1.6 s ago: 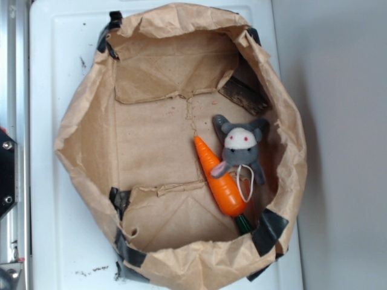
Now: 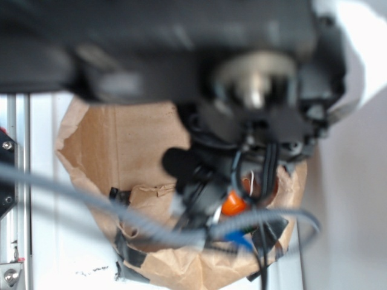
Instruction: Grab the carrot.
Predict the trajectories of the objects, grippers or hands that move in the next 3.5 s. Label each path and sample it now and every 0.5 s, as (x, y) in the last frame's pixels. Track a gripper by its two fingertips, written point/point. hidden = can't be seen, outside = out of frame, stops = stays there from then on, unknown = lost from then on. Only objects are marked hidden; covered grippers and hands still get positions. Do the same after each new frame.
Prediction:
orange toy carrot: (222, 184) (222, 184) hidden hidden hidden hidden hidden (195, 169)
gray plush animal: (241, 147) (240, 148) (239, 151) (239, 151) hidden hidden (216, 137) hidden
robot's right gripper: (214, 141)/(190, 225) (209, 143)/(185, 201) (213, 187)/(181, 233) (233, 192)/(200, 239) (248, 181)/(215, 225) (230, 199)/(201, 235) (183, 221)/(161, 255) (214, 186)/(194, 230)

